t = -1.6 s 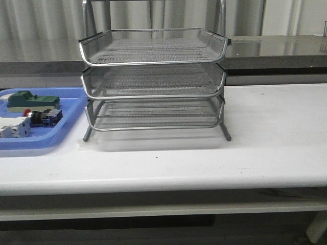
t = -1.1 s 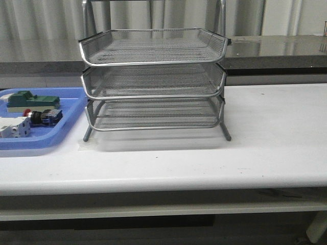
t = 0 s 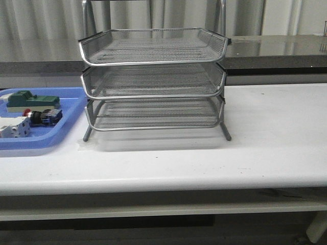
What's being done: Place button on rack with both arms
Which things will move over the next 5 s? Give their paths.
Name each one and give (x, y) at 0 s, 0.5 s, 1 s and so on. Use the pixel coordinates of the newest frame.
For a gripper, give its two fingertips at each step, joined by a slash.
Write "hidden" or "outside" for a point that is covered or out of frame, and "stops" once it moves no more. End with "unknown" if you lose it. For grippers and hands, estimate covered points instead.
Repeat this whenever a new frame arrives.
silver mesh tray: (154, 81) (154, 81) (154, 81) (154, 81) (154, 81) (154, 81) (153, 82) (153, 88) (154, 100) (153, 103) (153, 103)
robot's right gripper: outside outside (298, 48)/outside (235, 66)/(258, 81) (211, 79)/(230, 91) (204, 90)/(215, 97) (205, 90)/(212, 95) (223, 106)/(231, 111) (244, 128)/(250, 132) (245, 128)/(260, 135) (272, 116)/(299, 122)

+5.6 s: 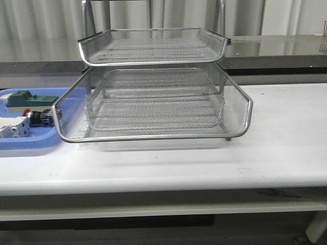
robot's left gripper: outside outside outside outside outside outside outside outside outside (19, 67)/(30, 80) (36, 102)/(44, 115)

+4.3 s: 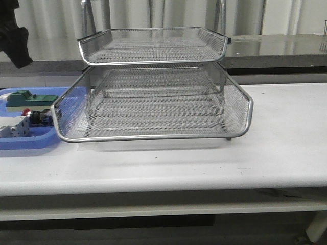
red push button switch: (43, 117) (43, 117) (43, 117) (43, 116) (42, 115) (36, 86) (30, 49) (37, 22) (65, 8) (130, 52) (140, 71)
robot's left gripper: (5, 50)/(20, 63) (32, 94)/(40, 107) (42, 109)/(49, 123) (47, 115)/(53, 129) (48, 118)/(53, 127) (48, 94)/(52, 101) (40, 61)/(46, 67) outside/(26, 4) outside (160, 62)/(167, 69) (171, 93)/(179, 102)

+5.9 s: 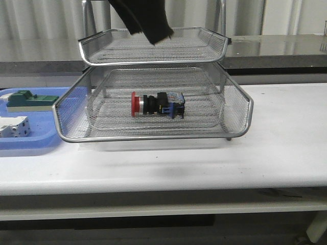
red push button switch: (158, 105) (158, 105) (158, 105) (158, 105) (158, 105) (158, 105) (158, 105) (158, 105) (158, 105) (158, 105) (157, 97)
silver mesh tray: (153, 103) (153, 103) (153, 103) (153, 103) (153, 103) (153, 103) (153, 103) (153, 103) (153, 103) (153, 103) (154, 95)
robot's left gripper: (152, 28)/(169, 36) outside outside outside outside outside stops
robot's right gripper: outside outside outside outside outside outside outside outside (254, 150)/(254, 150) (183, 182)/(183, 182) (183, 144)/(183, 144)

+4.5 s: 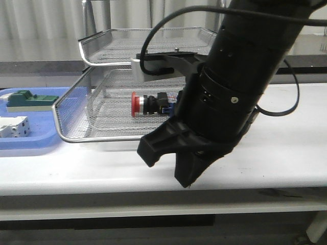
red push button switch: (158, 105) (157, 97) (157, 81) stops
silver mesh tray: (153, 103) (154, 95) (153, 82) stops
robot's right gripper: (183, 182)/(183, 182) (183, 144)/(183, 144) (188, 118)/(188, 118) (195, 117)/(195, 117) (231, 72)/(231, 72) outside outside outside outside outside outside

